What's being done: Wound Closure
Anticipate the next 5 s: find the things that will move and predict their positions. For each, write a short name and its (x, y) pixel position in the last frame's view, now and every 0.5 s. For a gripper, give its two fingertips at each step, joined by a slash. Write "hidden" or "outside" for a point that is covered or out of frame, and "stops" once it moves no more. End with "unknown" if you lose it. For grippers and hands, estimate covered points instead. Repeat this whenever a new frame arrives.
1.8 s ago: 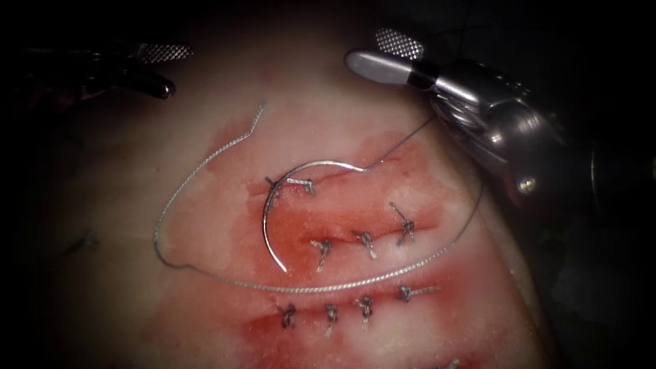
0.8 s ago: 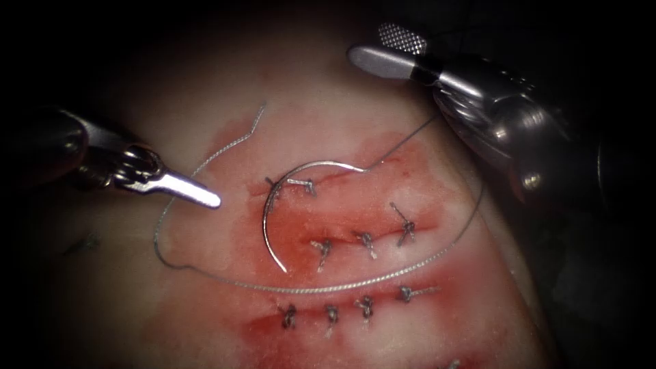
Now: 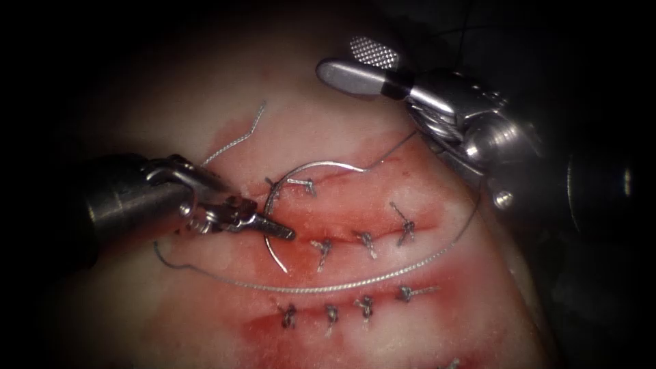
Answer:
curved suture needle: (291, 191) (293, 209) (273, 166) (264, 135) (278, 132) (296, 139) (302, 141) (302, 138) (302, 135) (317, 131) (356, 124)
braided suture thread: (302, 290) (302, 290) (313, 289) (328, 289) (340, 288) stops
left gripper: (286, 233)/(294, 237) (291, 215)/(292, 220) (272, 183)/(272, 188) (264, 160)/(263, 167) (279, 160)/(278, 172) (298, 169)/(297, 182) (304, 173)/(303, 185) (304, 171)/(304, 183) (304, 168)/(304, 182) (294, 153)/(296, 173) (268, 119)/(276, 154)
right gripper: (352, 44)/(317, 69) (352, 45)/(317, 70) (343, 43)/(309, 72) (329, 67)/(299, 100) (323, 101)/(299, 135) (329, 93)/(304, 122) (316, 80)/(290, 109) (311, 77)/(291, 102) (305, 75)/(291, 95) (317, 69)/(307, 87) (354, 60)/(346, 75)

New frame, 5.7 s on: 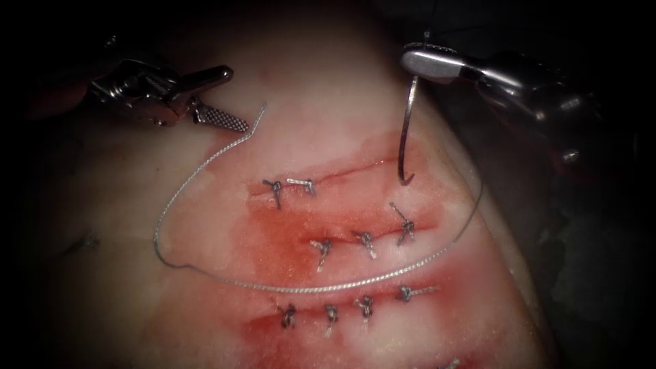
curved suture needle: (410, 115) (388, 109) (376, 116) (376, 108) (371, 78) (363, 67) (348, 82) (348, 92) (346, 99) (344, 102) (341, 107)
left gripper: (232, 72)/(248, 128) (244, 90)/(255, 131) (251, 100)/(258, 128) (260, 112)/(265, 130) (280, 149)/(278, 157) (338, 187)/(340, 196) (351, 194)/(355, 202) (344, 193)/(348, 202) (345, 190)/(349, 199) (351, 188)/(356, 197) (349, 194)/(354, 202)
right gripper: (405, 47)/(402, 58) (404, 34)/(399, 48) (393, 49)/(385, 62) (395, 42)/(385, 59) (399, 17)/(391, 36) (387, 15)/(379, 33) (364, 34)/(356, 50) (351, 48)/(345, 65) (338, 56)/(335, 74) (329, 62)/(327, 79) (318, 76)/(318, 91)

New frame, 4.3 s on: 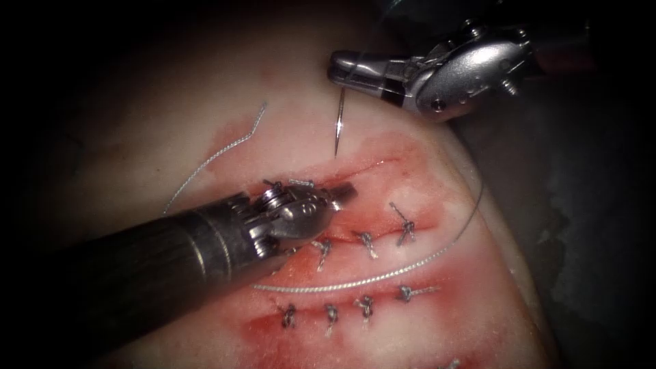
curved suture needle: (342, 100) (345, 105) (333, 111) (331, 116) (329, 122) (340, 125) (362, 129) (352, 132) (347, 133) stops
braided suture thread: (348, 287) (357, 285) (365, 283) (370, 281) (379, 278) (398, 272) (405, 270) stops
left gripper: (352, 186)/(357, 195) (350, 192)/(355, 200) (347, 197)/(353, 206) stops
right gripper: (332, 56)/(329, 74) (325, 71)/(324, 86) (309, 83)/(309, 99) (304, 95)/(305, 110) (302, 109)/(303, 123) (327, 132)/(326, 142) (364, 149)/(360, 157) (354, 154)/(351, 162) (349, 154)/(346, 162) stops

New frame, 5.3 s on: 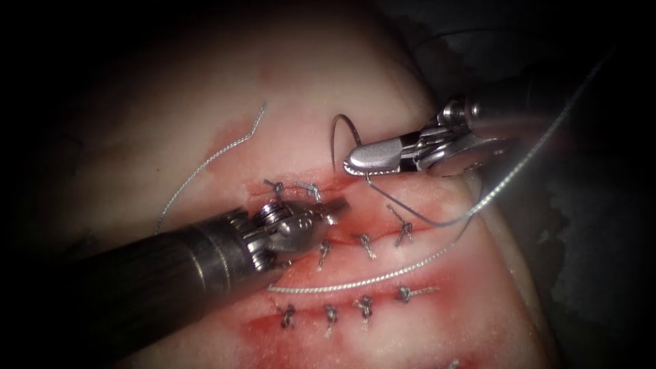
curved suture needle: (346, 137) (344, 145) (345, 147) (346, 149) (343, 152) (340, 153) (338, 150) (336, 142) stops
braided suture thread: (405, 270) (405, 270) (405, 270) (405, 270) (405, 270) (403, 271) (400, 274) (390, 278) (374, 282) (369, 283) (374, 281)
right gripper: (348, 159)/(344, 167) (345, 166)/(342, 175) (348, 168)/(344, 177) (349, 166)/(345, 175) (346, 165)/(343, 175) (344, 160)/(342, 170) (344, 149)/(342, 160) (346, 122)/(343, 136) (346, 96)/(343, 113) (345, 86)/(343, 103) (346, 94)/(343, 109)

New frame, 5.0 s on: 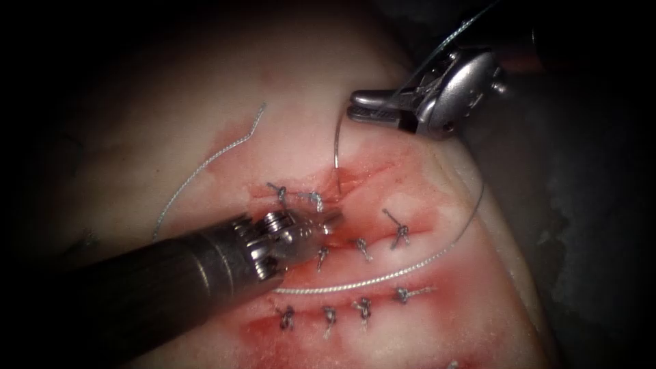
curved suture needle: (340, 141) (343, 134) (350, 131) (355, 128) (353, 130) (350, 130) (349, 132) (348, 134) (347, 136) (344, 144) (344, 149)
braided suture thread: (374, 282) (383, 278) (392, 275) (400, 273) stops
right gripper: (352, 97)/(348, 113) (351, 108)/(347, 121) (355, 122)/(352, 135) (358, 135)/(355, 147) (353, 139)/(350, 150) (349, 142)/(346, 152) (348, 144)/(345, 154) (347, 147)/(344, 157) (346, 150)/(343, 160) (342, 157)/(340, 167) (341, 159)/(340, 169)

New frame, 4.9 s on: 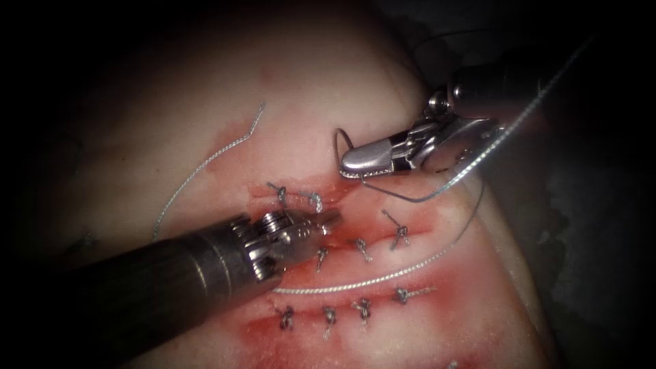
curved suture needle: (344, 150) (343, 144) (342, 144) (341, 149) (340, 154) (342, 150) (345, 163) (343, 162) (342, 161) (343, 154) (343, 145)
braided suture thread: (400, 273) (396, 274) (391, 276) (385, 279) (379, 282) (369, 284) (359, 286) (355, 290) stops
left gripper: (338, 211)/(341, 220) (338, 212)/(341, 221) (339, 214)/(342, 223) (341, 217)/(344, 226) (342, 220)/(345, 230) (341, 218)/(344, 228) (340, 214)/(343, 224) (333, 203)/(340, 224) (329, 187)/(334, 218) (333, 181)/(334, 215) (337, 184)/(337, 217)
right gripper: (341, 161)/(340, 171) (341, 145)/(340, 156) (341, 132)/(340, 145) (341, 123)/(340, 136) (341, 113)/(340, 128) (342, 101)/(341, 119) (336, 105)/(336, 120) (335, 102)/(335, 117) (335, 100)/(335, 115) (336, 92)/(336, 107) (337, 82)/(337, 97)

